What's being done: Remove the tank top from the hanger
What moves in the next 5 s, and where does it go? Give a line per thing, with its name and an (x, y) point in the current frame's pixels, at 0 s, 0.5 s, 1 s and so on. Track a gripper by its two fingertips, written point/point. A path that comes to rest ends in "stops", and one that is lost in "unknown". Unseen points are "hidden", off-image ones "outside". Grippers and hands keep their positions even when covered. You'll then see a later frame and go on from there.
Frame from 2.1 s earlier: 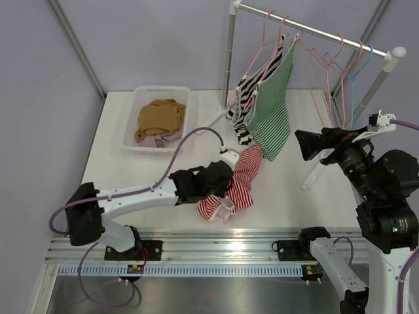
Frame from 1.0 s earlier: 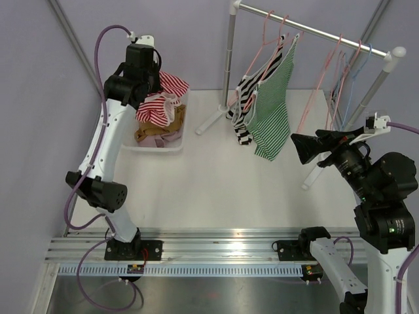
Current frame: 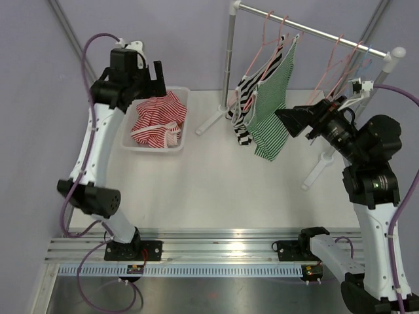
green and white striped tank top: (270, 108) (270, 108) (270, 108) (272, 110) (275, 112) (277, 114) (271, 131) (265, 152) (261, 173) (258, 176) (250, 179)
pink wire hanger: (275, 64) (275, 64) (275, 64) (278, 66) (286, 68) (291, 73) (288, 103) (280, 134) (275, 153) (270, 157) (264, 155)
robot's left gripper: (140, 91)/(165, 88) (143, 135)/(168, 135) (141, 153)/(166, 155) (144, 153)/(169, 156) (145, 154)/(169, 157) (146, 152)/(170, 155) (162, 113)/(186, 119) (219, 105)/(243, 122) (232, 102)/(243, 110) (227, 110)/(227, 110) (197, 112)/(197, 112)
robot's right gripper: (278, 109)/(294, 107) (274, 73)/(292, 82) (264, 60)/(281, 68) (274, 67)/(276, 68) (283, 67)/(283, 67) (288, 67)/(289, 67) (286, 103)/(286, 103) (279, 138)/(279, 138) (277, 158)/(277, 158) (274, 162)/(274, 162) (276, 175)/(277, 175)

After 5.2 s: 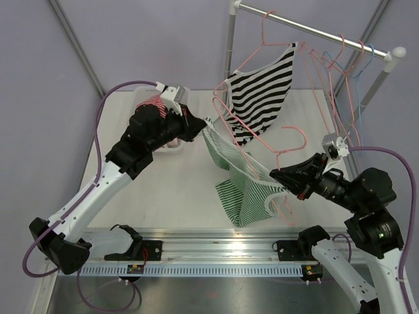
green and white striped tank top: (245, 180) (246, 194) (244, 192) (243, 192) (243, 192) (243, 192) (243, 192) (246, 193) (246, 196) (224, 176) (188, 134)
pink wire hanger: (261, 154) (272, 116) (302, 108) (308, 81) (313, 75) (317, 84) (316, 83) (317, 82) (315, 81) stops
robot's left gripper: (207, 122)/(207, 122) (237, 157)/(237, 157) (219, 153)/(237, 168) (183, 150)/(206, 164) (173, 154)/(196, 167) (193, 161)/(215, 173) (220, 174)/(239, 188) (231, 182)/(248, 196) (248, 191)/(248, 192) (224, 174)/(224, 174) (178, 120)/(178, 120)
robot's right gripper: (271, 170)/(271, 170) (277, 126)/(277, 126) (300, 121)/(300, 121) (305, 82)/(305, 82) (309, 76)/(309, 76) (309, 83)/(315, 87) (308, 88)/(332, 94) (295, 138)/(317, 135) (293, 148)/(315, 145) stops

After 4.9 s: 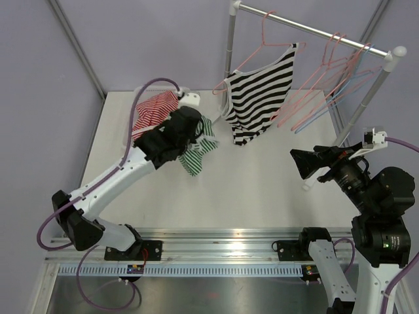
green and white striped tank top: (192, 141) (167, 109) (165, 115) (162, 114) stops
black and white striped tank top: (259, 94) (259, 94) (259, 94) (259, 94) (259, 94) (259, 94) (260, 96) (259, 101) (256, 114) (249, 139) (242, 165)
pink wire hanger: (261, 55) (261, 55) (261, 55) (261, 55) (261, 55) (262, 56) (267, 59) (269, 62) (268, 77) (260, 109) (249, 137)
robot's left gripper: (186, 128)/(186, 128) (153, 85)/(153, 85) (162, 118)/(164, 117) (139, 101)/(158, 93) (138, 124)/(160, 119) (128, 153)/(153, 151) (129, 153)/(154, 152) (130, 153)/(155, 152) (137, 134)/(162, 133) (178, 105)/(201, 114) (206, 102)/(217, 108)
robot's right gripper: (293, 149)/(315, 146) (290, 149)/(310, 144) (281, 145)/(297, 138) (279, 108)/(288, 105) (246, 61)/(263, 68) (245, 51)/(266, 64) (253, 67)/(255, 68) (261, 57)/(261, 57) (263, 80)/(263, 80) (252, 132)/(252, 132) (253, 154)/(253, 154)

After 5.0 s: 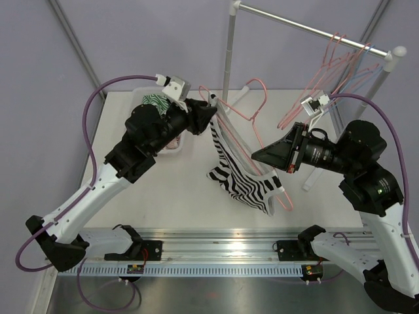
black and white striped tank top: (241, 167) (238, 165) (237, 172) (240, 184) (233, 187) (228, 189) (228, 189) (228, 189) (228, 189) (231, 190) (231, 180)
pink wire hanger: (316, 81) (315, 82) (316, 84) (317, 85) (319, 86) (319, 86) (319, 85) (319, 84) (326, 86) stops
pink wire hanger: (248, 139) (247, 146) (252, 146) (263, 120) (285, 93) (307, 75) (312, 73) (313, 78) (312, 81) (313, 82) (316, 82)
robot's left gripper: (208, 103)/(216, 108) (197, 103)/(197, 103) (190, 111)/(190, 111) (228, 147)/(228, 147) (199, 147)/(212, 151) (177, 147)/(199, 152) (172, 153)/(195, 159) (173, 153)/(195, 159) (191, 162)/(212, 169) (214, 179)/(232, 189) (233, 192)/(233, 192)
robot's right gripper: (253, 154)/(253, 154) (254, 163)/(254, 163) (265, 178)/(265, 178) (257, 127)/(257, 127) (276, 107)/(276, 107) (292, 79)/(292, 79) (301, 76)/(301, 76) (301, 84)/(302, 85) (296, 84)/(311, 95) (286, 144)/(304, 136) (282, 163)/(299, 148)

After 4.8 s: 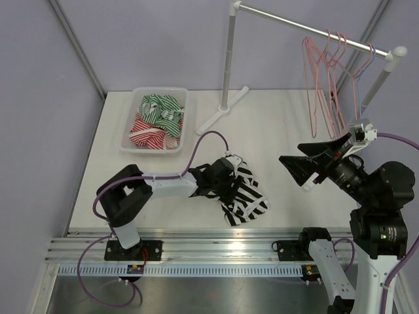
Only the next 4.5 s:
green and white striped tank top: (162, 114) (162, 114) (162, 114) (162, 115) (162, 120) (159, 121) stops
black and white striped tank top: (234, 190) (226, 168) (197, 121) (158, 91) (161, 112) (158, 111) (155, 110) stops
robot's left gripper: (222, 187)/(235, 195) (223, 183)/(223, 183) (183, 115)/(184, 115) (150, 83)/(151, 83) (160, 117)/(161, 117) (151, 115)/(157, 113) (131, 102)/(150, 91) (95, 120)/(121, 110) (101, 158)/(129, 155) (99, 174)/(127, 171)
robot's right gripper: (282, 155)/(299, 144) (282, 164)/(299, 149) (282, 161)/(300, 148) (282, 165)/(299, 151) (280, 171)/(296, 157) (280, 172)/(295, 158) (282, 166)/(299, 156) (293, 147)/(315, 152) (305, 161)/(334, 163) (306, 170)/(335, 171)

